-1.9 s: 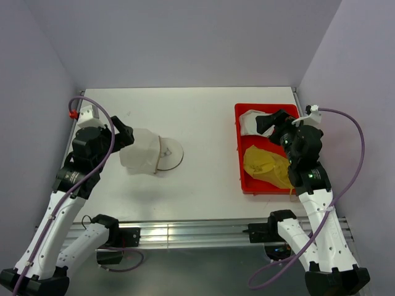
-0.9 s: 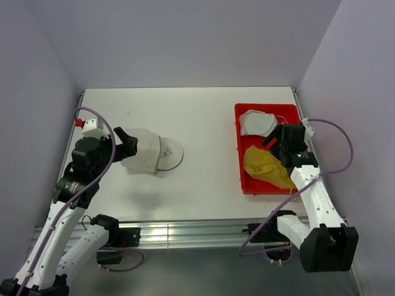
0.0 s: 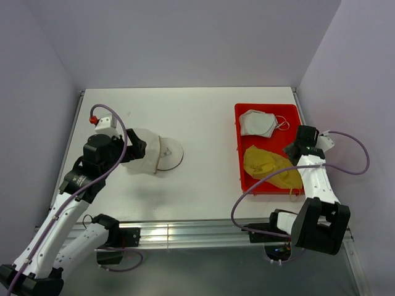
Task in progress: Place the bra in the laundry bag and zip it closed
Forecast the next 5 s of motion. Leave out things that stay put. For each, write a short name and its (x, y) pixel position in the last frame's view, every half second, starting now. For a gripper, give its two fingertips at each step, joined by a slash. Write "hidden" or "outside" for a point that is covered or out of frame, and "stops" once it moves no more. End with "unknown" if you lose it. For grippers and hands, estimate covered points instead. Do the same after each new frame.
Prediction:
yellow bra: (269, 168) (269, 167) (268, 166) (268, 166) (268, 166) (268, 166) (268, 166) (268, 165) (268, 161) (275, 155) (279, 136)
robot's right gripper: (291, 155)/(301, 169) (287, 166)/(297, 180) (281, 162)/(288, 174) (287, 163)/(287, 163) (285, 153)/(292, 164) (294, 164)/(304, 179) (294, 166)/(302, 181) (290, 167)/(297, 180) (290, 169)/(290, 169) (303, 139)/(303, 139) (289, 110)/(289, 110)

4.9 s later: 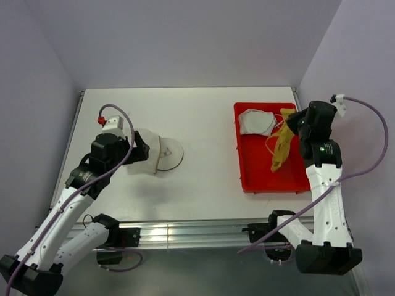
yellow bra: (283, 140) (250, 108) (215, 124) (193, 143) (192, 144) (190, 143) stops
robot's left gripper: (127, 149)/(148, 147) (126, 149)/(148, 146) (126, 149)/(147, 147) (126, 149)/(147, 146) (126, 149)/(147, 147) (126, 150)/(148, 147) (126, 150)/(148, 147) (127, 150)/(148, 147) (148, 142)/(169, 141) (172, 146)/(192, 145) (164, 148)/(184, 146)
robot's right gripper: (292, 116)/(292, 116) (266, 82)/(266, 82) (205, 98)/(205, 98) (225, 140)/(225, 140) (220, 136)/(220, 136) (198, 125)/(198, 125) (183, 134)/(184, 134) (174, 140)/(184, 138) (207, 128)/(217, 131) (199, 133)/(209, 138) (196, 137)/(206, 142)

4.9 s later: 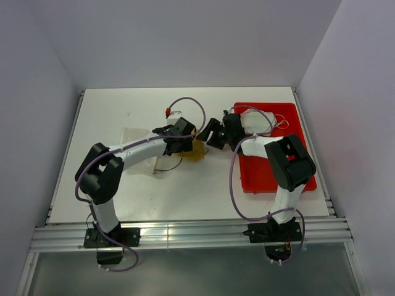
yellow bra: (189, 145) (189, 146) (189, 146) (190, 145) (190, 143) (194, 138) (199, 132) (201, 135) (199, 137) (185, 149) (174, 159)
white mesh laundry bag: (149, 152) (144, 150) (143, 150) (143, 150) (143, 150) (143, 150) (143, 150) (143, 150) (144, 150) (152, 151) (162, 154)
robot's left gripper: (165, 148)/(185, 146) (159, 148)/(178, 145) (160, 148)/(179, 145) (161, 148)/(180, 145) (164, 138)/(185, 135) (139, 144)/(160, 143) (138, 144)/(156, 147) (138, 145)/(152, 148) (143, 146)/(143, 146) (148, 139)/(148, 139) (157, 141)/(157, 141)
robot's right gripper: (197, 137)/(207, 143) (193, 139)/(203, 144) (186, 142)/(197, 147) (193, 144)/(196, 146) (196, 144)/(197, 144) (198, 136)/(199, 136) (206, 132)/(207, 133) (208, 136)/(209, 137) (207, 139)/(207, 140) (189, 148)/(190, 148) (178, 158)/(179, 158)

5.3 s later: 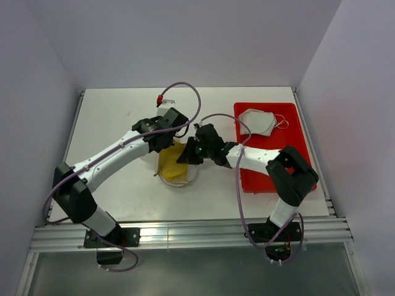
yellow bra: (173, 161) (168, 162) (170, 157) (181, 147) (190, 142) (198, 138) (196, 147) (194, 159) (191, 165) stops
white mesh laundry bag: (167, 157) (166, 157) (169, 152) (181, 139) (189, 135) (196, 131) (194, 144) (192, 159) (189, 167) stops
robot's left gripper: (161, 139)/(161, 139) (170, 147)/(170, 147) (180, 146)/(180, 146) (183, 153)/(183, 153) (181, 148)/(181, 148) (185, 152)/(185, 152) (197, 158)/(197, 158) (177, 161)/(177, 161) (174, 179)/(174, 179) stops
robot's right gripper: (178, 161)/(178, 162) (171, 159)/(171, 159) (173, 154)/(174, 154) (183, 139)/(184, 139) (197, 131)/(197, 132) (206, 133)/(206, 133) (200, 135)/(201, 135) (210, 151)/(211, 151) (201, 157)/(202, 157) (188, 158)/(199, 153) (189, 145)/(204, 142)

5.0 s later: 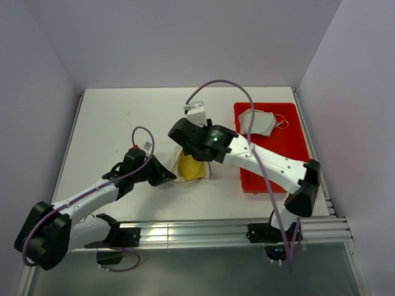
white mesh laundry bag: (189, 165) (188, 164) (188, 163) (181, 158) (186, 162) (192, 166) (191, 167) (189, 168) stops
robot's left gripper: (175, 176)/(175, 176) (175, 176)/(175, 176) (174, 174)/(174, 174) (174, 164)/(174, 164) (174, 168)/(174, 168) (185, 178)/(185, 178) (181, 171)/(181, 171) (177, 172)/(177, 172) (170, 172)/(170, 172) stops
robot's right gripper: (191, 144)/(206, 141) (205, 163)/(220, 160) (205, 166)/(205, 166) (196, 147)/(196, 147) (199, 149)/(199, 149) (202, 144)/(202, 144) (210, 153)/(210, 153) (181, 160)/(192, 155) (200, 149)/(214, 147) (185, 150)/(197, 148) (207, 166)/(216, 166)

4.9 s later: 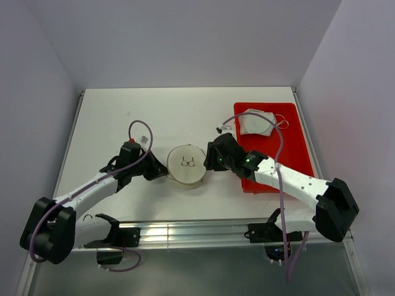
white mesh laundry bag: (187, 166) (188, 166) (188, 166) (187, 166) (186, 166) (193, 164) (196, 165) stops
robot's left gripper: (170, 171)/(170, 171) (172, 172)/(172, 172) (171, 171)/(171, 171) (171, 171)/(171, 171) (170, 173)/(170, 173) (157, 161)/(167, 156) (181, 170)/(191, 172) (199, 179)/(211, 182) (202, 181)/(214, 184) (205, 179)/(213, 181) (205, 176)/(211, 177)
robot's right gripper: (205, 163)/(213, 163) (208, 169)/(216, 170) (203, 166)/(210, 167) (202, 168)/(208, 170) (203, 167)/(203, 167) (209, 161)/(209, 161) stops

